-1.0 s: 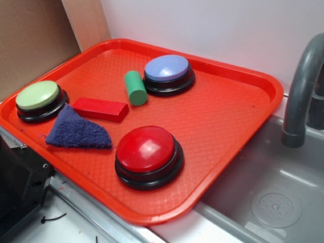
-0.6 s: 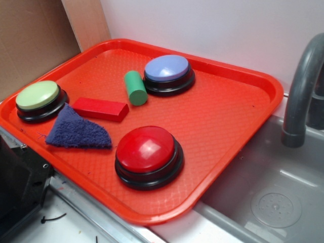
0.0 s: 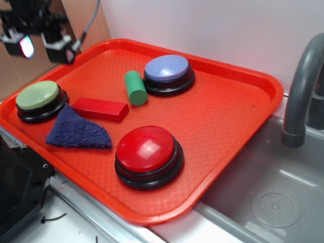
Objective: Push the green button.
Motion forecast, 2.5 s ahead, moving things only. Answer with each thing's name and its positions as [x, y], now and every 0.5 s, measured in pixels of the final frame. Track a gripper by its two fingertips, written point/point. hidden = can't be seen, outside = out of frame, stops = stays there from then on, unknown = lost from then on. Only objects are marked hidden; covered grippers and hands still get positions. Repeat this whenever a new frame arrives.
black robot gripper: [23, 56]/[61, 63] [14, 85]/[50, 92] [18, 90]/[51, 96] [15, 72]/[51, 79] [15, 60]/[52, 69] [14, 45]/[52, 52]

